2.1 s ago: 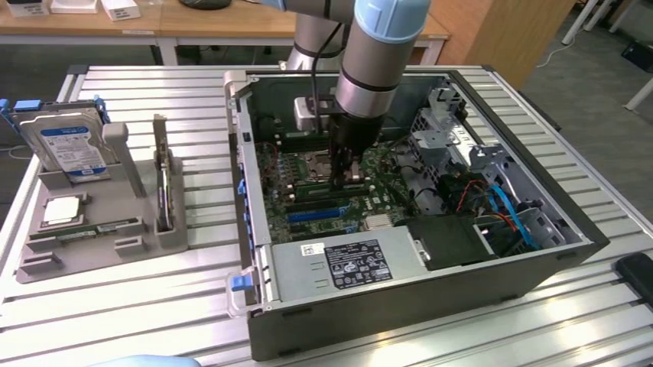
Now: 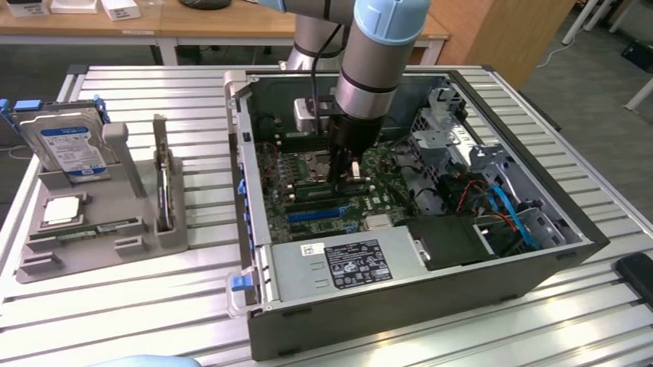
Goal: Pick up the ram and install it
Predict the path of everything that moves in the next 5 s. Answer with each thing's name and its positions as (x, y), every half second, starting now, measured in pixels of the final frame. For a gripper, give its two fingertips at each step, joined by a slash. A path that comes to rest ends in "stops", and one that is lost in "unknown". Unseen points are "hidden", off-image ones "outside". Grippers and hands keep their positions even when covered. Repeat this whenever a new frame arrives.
gripper: (332, 182)/(336, 194) (333, 181)/(336, 194) (335, 179)/(338, 192) (336, 175)/(339, 188) (337, 170)/(341, 183) (339, 164)/(343, 177) (340, 159)/(344, 172) (341, 154)/(345, 167) (343, 148)/(347, 161) stops

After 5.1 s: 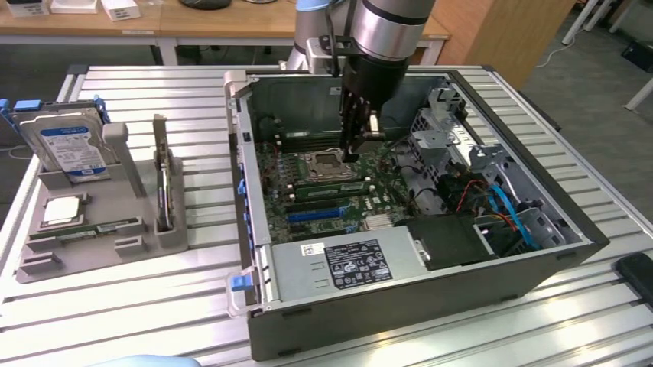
gripper: (344, 146)/(348, 159) (345, 147)/(348, 159) (346, 151)/(347, 155) (347, 153)/(347, 153) (355, 152)/(355, 152) (363, 152)/(363, 152) (369, 151)/(369, 151) (370, 152)/(370, 152) (371, 153)/(371, 154) stops

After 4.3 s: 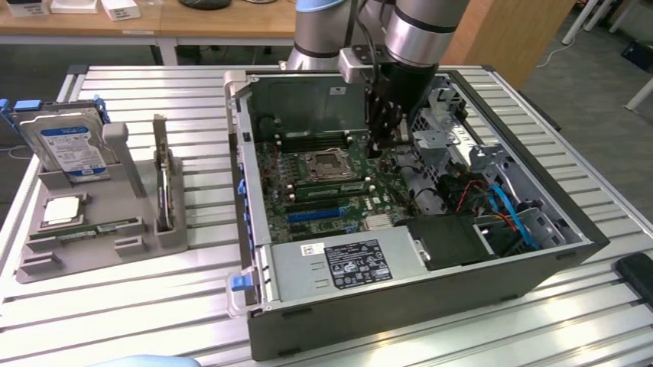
gripper: (371, 155)/(371, 155) (371, 157)/(371, 157) (371, 157)/(371, 158) (371, 159)/(371, 159) (370, 163)/(370, 163) (369, 167)/(369, 167) (368, 170)/(368, 170) (368, 173)/(368, 173) (367, 175)/(367, 176) stops

